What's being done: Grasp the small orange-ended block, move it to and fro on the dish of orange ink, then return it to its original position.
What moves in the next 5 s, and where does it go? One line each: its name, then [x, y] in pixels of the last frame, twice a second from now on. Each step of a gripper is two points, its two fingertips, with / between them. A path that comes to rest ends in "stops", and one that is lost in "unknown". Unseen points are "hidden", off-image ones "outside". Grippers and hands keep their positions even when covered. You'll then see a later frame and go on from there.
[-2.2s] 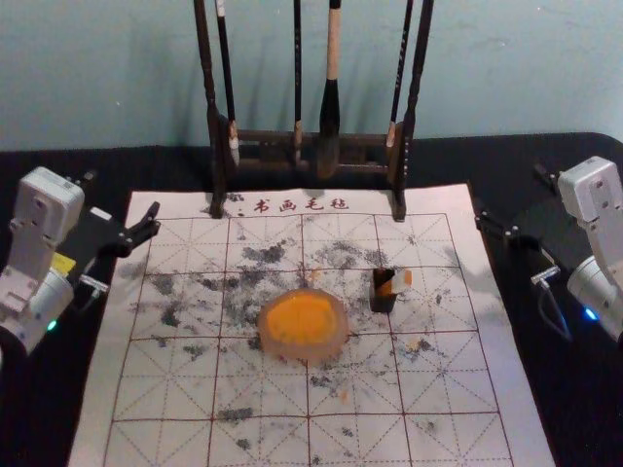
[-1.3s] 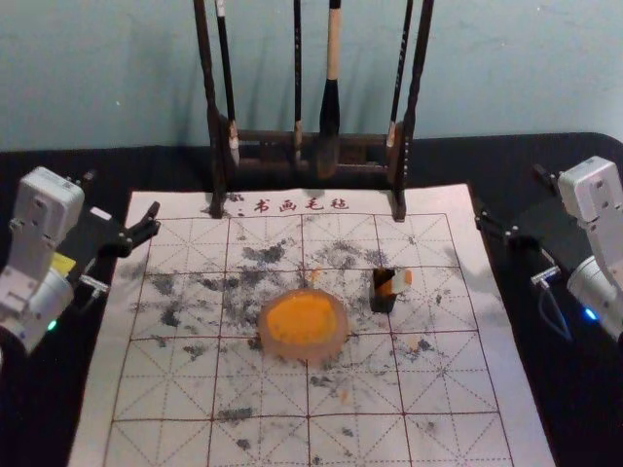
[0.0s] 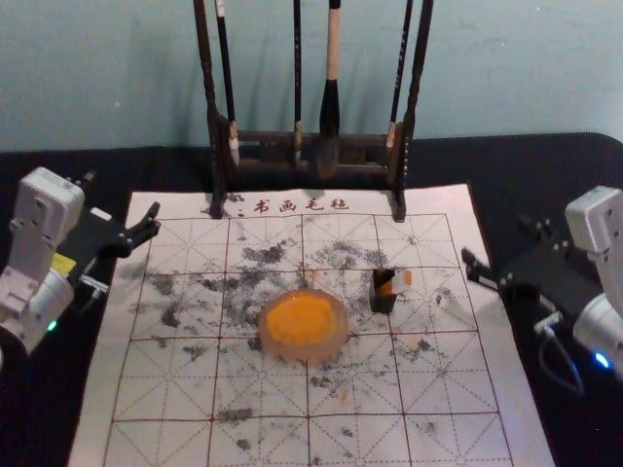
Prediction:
small orange-ended block: [394, 283] [394, 283] [394, 283] [394, 283] [394, 283] [394, 283] [394, 283] [395, 285] [395, 280] [397, 268] [387, 250]
robot's right gripper: [465, 252]/[518, 219] [421, 308]/[469, 272] [383, 297]/[432, 268] [373, 274]/[423, 257] [375, 276]/[425, 260] [377, 274]/[422, 261] [388, 271]/[411, 264] [398, 269]/[405, 267] [398, 268]/[406, 266] [401, 250]/[409, 246] [397, 223]/[404, 218]

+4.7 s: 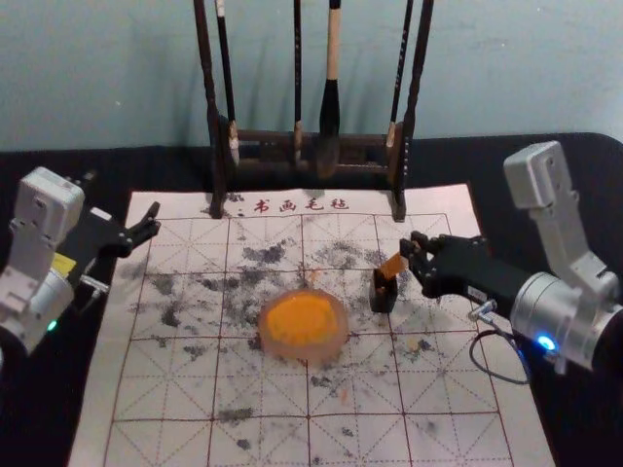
small orange-ended block: [398, 261] [380, 243] [357, 257] [334, 272] [317, 282] [310, 287] [310, 290] [310, 294] [313, 297] [318, 299] [326, 307]
robot's right gripper: [405, 240]/[412, 235] [384, 225]/[390, 219] [350, 246]/[355, 238] [327, 261]/[331, 252] [311, 268]/[315, 259] [302, 273]/[306, 264] [301, 279]/[304, 270] [305, 277]/[308, 269] [306, 279]/[309, 270] [312, 280]/[315, 271] [321, 288]/[324, 279]

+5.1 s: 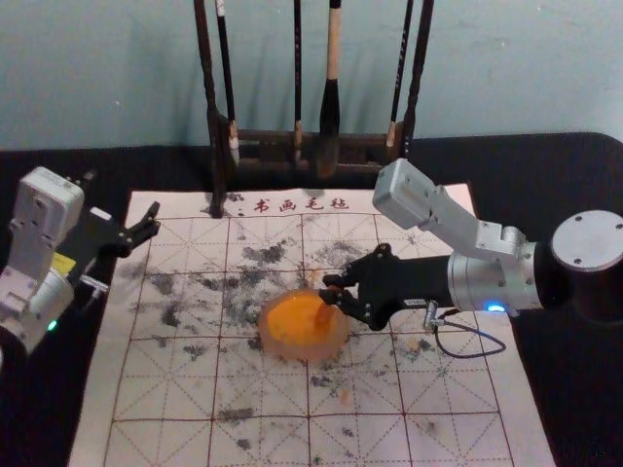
small orange-ended block: [328, 308] [319, 321] [305, 323] [296, 315] [294, 304] [299, 294] [307, 290] [318, 298] [324, 305] [314, 313] [306, 314]
robot's right gripper: [322, 290]/[324, 281] [313, 303]/[315, 294] [296, 306]/[298, 297] [287, 297]/[290, 288] [287, 286]/[290, 278] [294, 276]/[297, 267] [302, 272]/[305, 264] [316, 275]/[319, 267] [321, 288]/[324, 279] [314, 298]/[317, 289] [294, 298]/[297, 289]

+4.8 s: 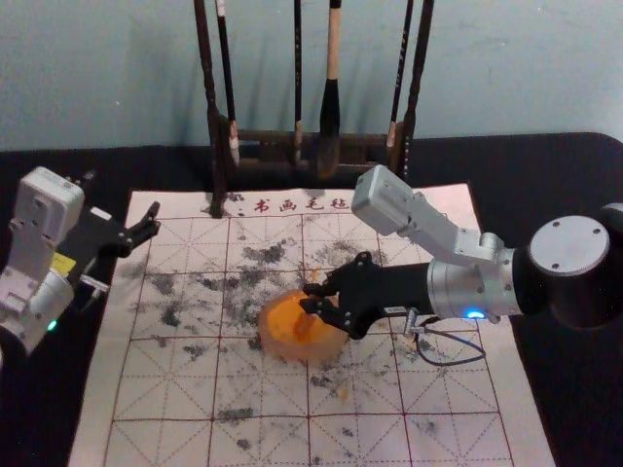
small orange-ended block: [309, 317] [301, 310] [294, 302] [301, 292] [314, 286] [325, 294] [320, 303] [314, 312] [300, 314] [296, 309] [299, 301]
robot's right gripper: [302, 300]/[305, 291] [285, 295]/[288, 286] [287, 285]/[290, 276] [298, 275]/[301, 266] [311, 270]/[314, 261] [322, 276]/[325, 268] [324, 287]/[327, 278] [310, 296]/[313, 287] [294, 297]/[297, 288] [291, 295]/[294, 286] [294, 282]/[298, 273]

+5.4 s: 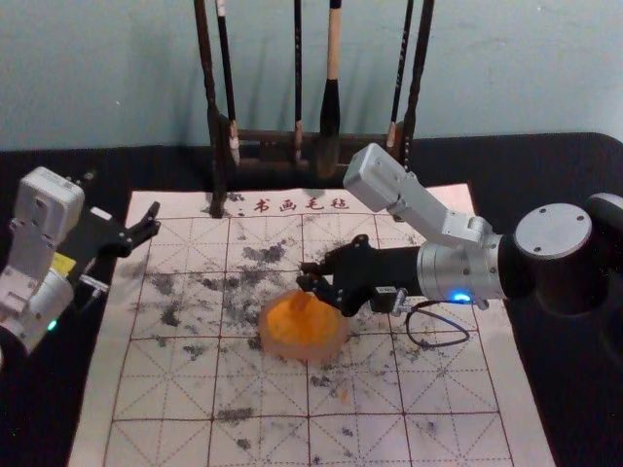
small orange-ended block: [304, 294] [310, 289] [343, 249] [364, 254] [386, 259] [402, 265] [397, 269] [396, 270] [397, 274] [397, 277] [395, 279]
robot's right gripper: [299, 277]/[303, 269] [305, 273]/[309, 264] [342, 230]/[347, 222] [393, 216]/[399, 210] [408, 233]/[415, 228] [406, 241]/[412, 237] [401, 244]/[408, 239] [399, 245]/[406, 241] [400, 249]/[407, 245] [395, 259]/[402, 254] [395, 259]/[401, 255]

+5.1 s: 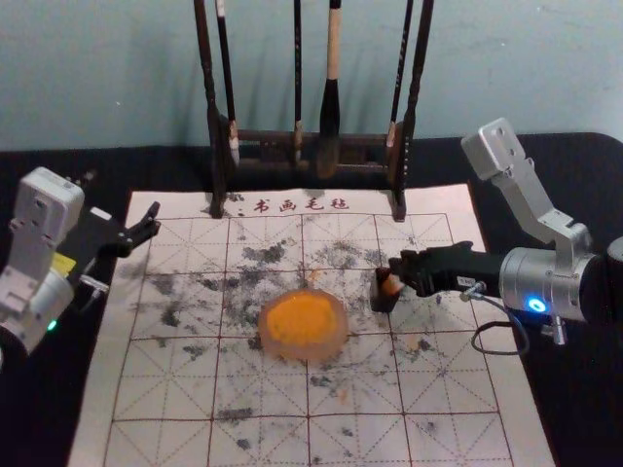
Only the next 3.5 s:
robot's right gripper: [393, 260]/[402, 254] [382, 265]/[409, 248] [376, 253]/[421, 225] [444, 202]/[501, 180] [453, 236]/[510, 213] stops

